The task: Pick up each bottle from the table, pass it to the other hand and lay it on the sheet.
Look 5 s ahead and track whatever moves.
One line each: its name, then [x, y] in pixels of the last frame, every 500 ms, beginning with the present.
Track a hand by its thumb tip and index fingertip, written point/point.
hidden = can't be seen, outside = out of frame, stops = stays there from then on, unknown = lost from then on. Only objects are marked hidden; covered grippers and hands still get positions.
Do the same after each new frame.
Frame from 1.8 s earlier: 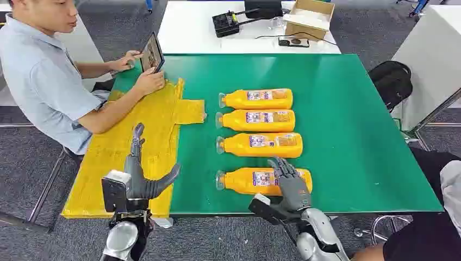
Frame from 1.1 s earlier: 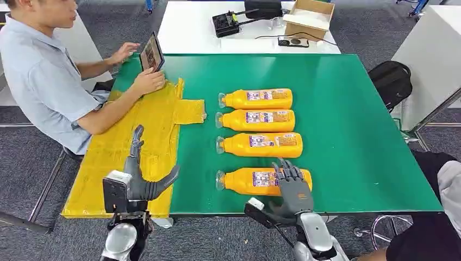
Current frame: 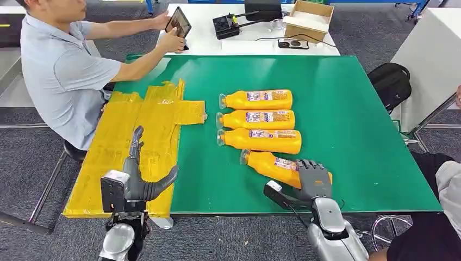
orange detergent bottle: [286, 169] [250, 167] [265, 154] [244, 150] [211, 162] [192, 169] [187, 164] [187, 156] [167, 137] [138, 102] [138, 101]
left robot hand: [176, 167]/[140, 128] [152, 149]/[107, 124] [189, 182]/[166, 139] [205, 204]/[186, 153] [213, 205]/[192, 153] [214, 192]/[192, 144] [211, 180]/[196, 144] [210, 172]/[184, 141] [188, 147]/[162, 128] [156, 113]/[127, 88] [145, 117]/[136, 85]
right robot hand: [283, 193]/[298, 162] [260, 187]/[265, 156] [264, 176]/[277, 141] [248, 173]/[257, 137] [222, 182]/[225, 146] [206, 190]/[205, 153] [197, 189]/[194, 146] [194, 186]/[201, 138] [180, 194]/[187, 142] [176, 196]/[179, 146] [179, 203]/[178, 149]
human hand on the left: [175, 29]/[184, 39] [173, 49]/[179, 52] [173, 66]/[179, 69] stops
human hand on the right: [169, 26]/[174, 19] [142, 24]/[153, 19] outside outside [120, 61]/[123, 56] [120, 59]/[126, 54] [135, 40]/[143, 37] [147, 67]/[161, 66] [175, 70]/[190, 71] stops
second person's hand: [457, 102]/[458, 91] [452, 99]/[455, 87] [447, 105]/[444, 99] [449, 143]/[441, 135] [450, 173]/[443, 163] [451, 191]/[446, 179] [453, 198]/[447, 187] [454, 195]/[449, 185] [454, 185]/[449, 174] [457, 164]/[455, 155] outside

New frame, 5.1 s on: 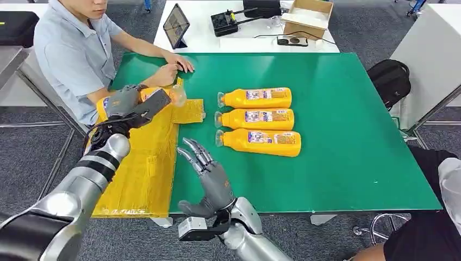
orange detergent bottle: [139, 102] [131, 110] [135, 127] [140, 144] [146, 151] [153, 155] [151, 155] [150, 156] [149, 148] [149, 112] [155, 85]
orange detergent bottle: [259, 143] [259, 143] [259, 143] [259, 143] [259, 143] [259, 143] [259, 156] [259, 166] [258, 165] [257, 163] [256, 154]
left robot hand: [144, 120]/[140, 86] [137, 128]/[135, 96] [139, 144]/[139, 113] [141, 160]/[143, 129] [156, 159]/[156, 123] [174, 154]/[171, 112] [142, 153]/[104, 120] [118, 155]/[48, 128] [122, 160]/[43, 131] [132, 151]/[55, 118] [139, 147]/[64, 109]
right robot hand: [180, 204]/[178, 149] [189, 213]/[184, 148] [194, 209]/[189, 146] [200, 206]/[195, 145] [200, 207]/[196, 145] [200, 210]/[196, 147] [223, 197]/[229, 147] [249, 184]/[263, 144] [277, 171]/[290, 132] [273, 171]/[282, 134] [267, 171]/[273, 138]
human hand on the left: [172, 65]/[178, 67] [172, 65]/[178, 67] [172, 65]/[178, 67] [172, 65]/[178, 67] [173, 63]/[179, 66] [174, 61]/[181, 66] [202, 114]/[206, 124] [221, 153]/[221, 169] [198, 136]/[196, 153] [177, 109]/[167, 119] [184, 80]/[176, 92]
second person's hand: outside outside outside outside outside outside outside [443, 95]/[438, 84] [427, 112]/[408, 105] [422, 118]/[402, 112] [424, 121]/[408, 112]

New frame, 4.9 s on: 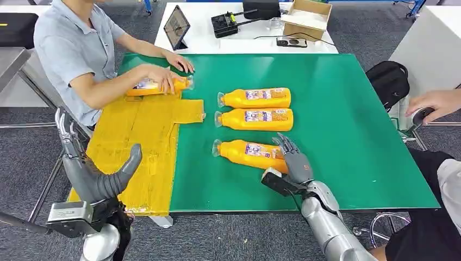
orange detergent bottle: [256, 154] [256, 154] [256, 154] [253, 153] [248, 150] [232, 152] [210, 158] [177, 174] [171, 174] [164, 168] [153, 135]
left robot hand: [137, 146]/[59, 109] [145, 151]/[83, 109] [154, 156]/[107, 110] [155, 156]/[113, 110] [153, 152]/[106, 109] [176, 183]/[147, 134] [201, 211]/[187, 157] [199, 193]/[179, 144] [198, 189]/[184, 148] [195, 181]/[187, 147] [180, 147]/[164, 121]
right robot hand: [268, 171]/[274, 138] [265, 171]/[272, 138] [262, 171]/[270, 137] [261, 172]/[268, 139] [261, 172]/[265, 143] [246, 176]/[250, 143] [225, 183]/[228, 144] [201, 197]/[197, 157] [194, 200]/[186, 155] [184, 204]/[177, 151] [169, 213]/[170, 147]
human hand on the left: [184, 79]/[175, 91] [185, 86]/[182, 95] [187, 94]/[189, 99] stops
second person's hand: [424, 121]/[407, 113] [426, 119]/[413, 109] [428, 116]/[418, 105] [437, 111]/[430, 100] [449, 104]/[446, 96] [456, 124]/[454, 115] [460, 146]/[458, 135] outside outside outside outside

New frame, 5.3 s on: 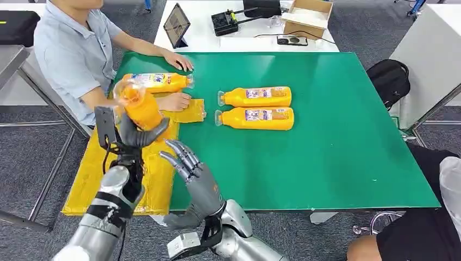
orange detergent bottle: [143, 110] [164, 109] [150, 131] [148, 143] [148, 152] [150, 156] [151, 156] [151, 156] [151, 156] [150, 143] [149, 121]
orange detergent bottle: [256, 120] [256, 120] [256, 120] [256, 120] [256, 120] [256, 120] [258, 124] [259, 137] [258, 157] [256, 161] [254, 156]
left robot hand: [167, 120]/[137, 99] [164, 128]/[155, 90] [146, 146]/[143, 112] [146, 157]/[144, 124] [150, 167]/[148, 133] [161, 157]/[150, 121] [152, 136]/[129, 101] [143, 140]/[107, 110] [151, 160]/[111, 127] [158, 169]/[117, 132] [162, 168]/[124, 130]
right robot hand: [165, 219]/[161, 154] [171, 222]/[166, 151] [182, 226]/[174, 152] [185, 224]/[176, 151] [187, 222]/[178, 150] [191, 219]/[183, 148] [196, 215]/[203, 146] [217, 204]/[237, 144] [255, 188]/[267, 142] [267, 178]/[276, 140] [263, 171]/[270, 140]
human hand on the left: [187, 94]/[191, 99] [187, 94]/[191, 99] [187, 94]/[191, 99] [187, 94]/[191, 99] [187, 94]/[191, 99] [187, 95]/[191, 100] [205, 109]/[207, 116] [223, 128]/[221, 140] [201, 130]/[200, 147] [187, 121]/[188, 138] [180, 105]/[183, 118]
second person's hand: outside outside [454, 211]/[447, 220] [455, 209]/[449, 212] [457, 205]/[452, 202] outside outside [436, 100]/[434, 86] [420, 114]/[407, 104] [418, 121]/[401, 112] [425, 122]/[409, 114]

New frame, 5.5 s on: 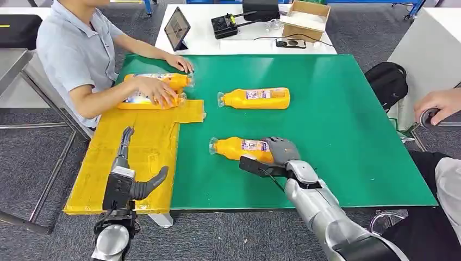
orange detergent bottle: [252, 150] [232, 147] [245, 126] [183, 156] [159, 170] [157, 158] [147, 144] [121, 122] [140, 126] [147, 136] [154, 147]
left robot hand: [166, 168]/[130, 128] [164, 160]/[125, 120] [187, 193]/[165, 146] [196, 200]/[171, 155] [190, 178]/[168, 137] [178, 165]/[162, 140] [165, 147]/[143, 132] [140, 128]/[111, 114] [152, 142]/[134, 110] [160, 143]/[139, 107] [169, 143]/[145, 104]
right robot hand: [258, 164]/[265, 140] [248, 172]/[249, 142] [244, 154]/[259, 119] [203, 178]/[204, 140] [186, 195]/[176, 151] [175, 200]/[170, 146] [182, 205]/[174, 151] [202, 210]/[185, 164] [210, 206]/[193, 161] [214, 204]/[198, 158] [219, 201]/[204, 156]
human hand on the left: [173, 89]/[177, 99] [168, 119]/[171, 123] [169, 118]/[173, 123] [169, 118]/[173, 122] [169, 118]/[173, 122] [169, 118]/[173, 122] [169, 118]/[173, 122] [169, 118]/[173, 122] [173, 116]/[177, 121] [194, 105]/[195, 113] [215, 95]/[214, 104]
second person's hand: [432, 123]/[416, 115] [447, 105]/[442, 89] [457, 131]/[453, 120] outside outside outside outside outside [435, 187]/[423, 195] outside outside

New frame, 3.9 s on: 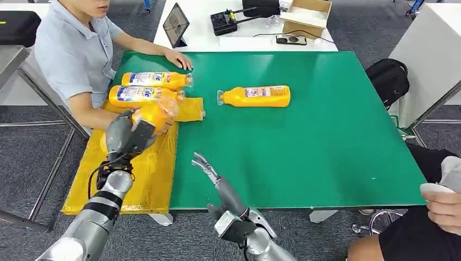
orange detergent bottle: [138, 124] [146, 134] [153, 145] [158, 153] [157, 152] [157, 152] [145, 126] [144, 118] stops
orange detergent bottle: [256, 98] [256, 98] [256, 98] [256, 107] [258, 151] [258, 160] [256, 155] [256, 151] [258, 151] stops
left robot hand: [150, 142]/[133, 110] [159, 143]/[138, 107] [167, 143]/[144, 104] [170, 145]/[141, 106] [147, 155]/[104, 128] [153, 171]/[109, 139] [164, 164]/[122, 129] [169, 164]/[128, 125] [172, 166]/[134, 127] [171, 168]/[135, 129] [172, 172]/[136, 131]
right robot hand: [209, 207]/[192, 162] [213, 204]/[197, 159] [218, 202]/[203, 156] [222, 199]/[214, 153] [225, 195]/[249, 146] [256, 182]/[264, 142] [259, 167]/[267, 127] [258, 165]/[267, 135] [260, 166]/[270, 136] [267, 166]/[275, 138] [271, 164]/[278, 138]
human hand on the left: [169, 118]/[173, 123] [190, 107]/[192, 114] [211, 97]/[210, 106] [228, 98]/[225, 109] [228, 141]/[224, 155] [204, 130]/[203, 150] [170, 119]/[171, 129] [168, 111]/[165, 122] [159, 124]/[159, 134] [148, 144]/[153, 150] [147, 145]/[152, 152]
second person's hand: [435, 187]/[423, 195] outside outside outside [452, 115]/[439, 107] [449, 119]/[430, 110] [452, 119]/[432, 112] [454, 117]/[437, 107] [452, 109]/[441, 99] [451, 106]/[446, 94] [457, 105]/[454, 93]

